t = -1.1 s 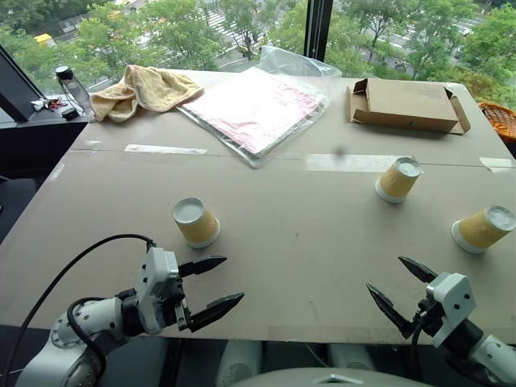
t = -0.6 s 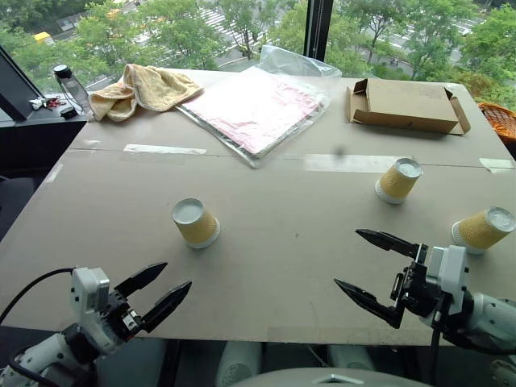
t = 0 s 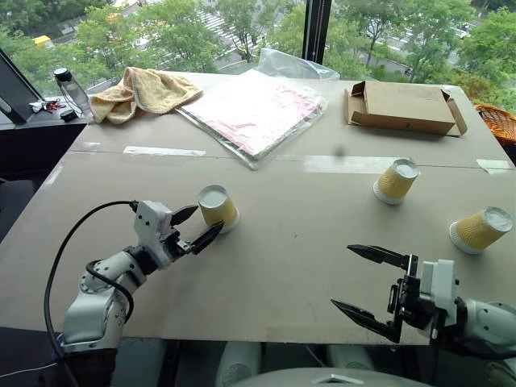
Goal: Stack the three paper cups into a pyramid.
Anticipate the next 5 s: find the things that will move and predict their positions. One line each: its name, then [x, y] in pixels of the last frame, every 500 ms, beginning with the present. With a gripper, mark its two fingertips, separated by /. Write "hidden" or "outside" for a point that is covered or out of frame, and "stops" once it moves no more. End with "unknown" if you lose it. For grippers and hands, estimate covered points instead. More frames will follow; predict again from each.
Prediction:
yellow paper cup: [218, 210] [218, 202] [261, 199] [281, 205] stops
yellow paper cup: [481, 230] [481, 230] [481, 230] [481, 230] [481, 230] [484, 230] [433, 224] [344, 213] [319, 212] stops
left gripper: [198, 206]/[224, 221] [206, 198]/[225, 206] [249, 193]/[265, 206] [271, 193]/[286, 214] [280, 198]/[289, 232] [292, 205]/[295, 248] [270, 209]/[276, 248] [228, 211]/[237, 244] [207, 216]/[218, 248] [213, 211]/[223, 244] [226, 204]/[235, 239]
right gripper: [347, 247]/[331, 299] [351, 248]/[329, 301] [360, 248]/[333, 295] [386, 231]/[349, 267] [466, 212]/[427, 219] [508, 210]/[477, 209] [450, 205]/[427, 213] [357, 193]/[338, 209] [329, 191]/[311, 211] [335, 177]/[310, 213] [416, 148]/[379, 165]

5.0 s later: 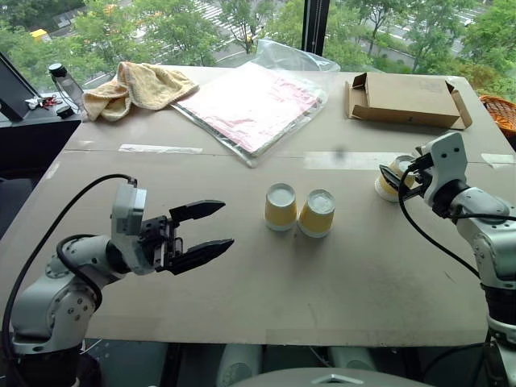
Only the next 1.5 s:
yellow paper cup: [397, 180] [391, 173] [357, 152] [302, 175]
left gripper: [226, 204]/[235, 239] [230, 202]/[238, 240] [215, 200]/[225, 236] [183, 212]/[189, 244]
right gripper: [416, 148]/[379, 165] [406, 156]/[377, 165] [375, 130]/[346, 148] [312, 147]/[289, 175]

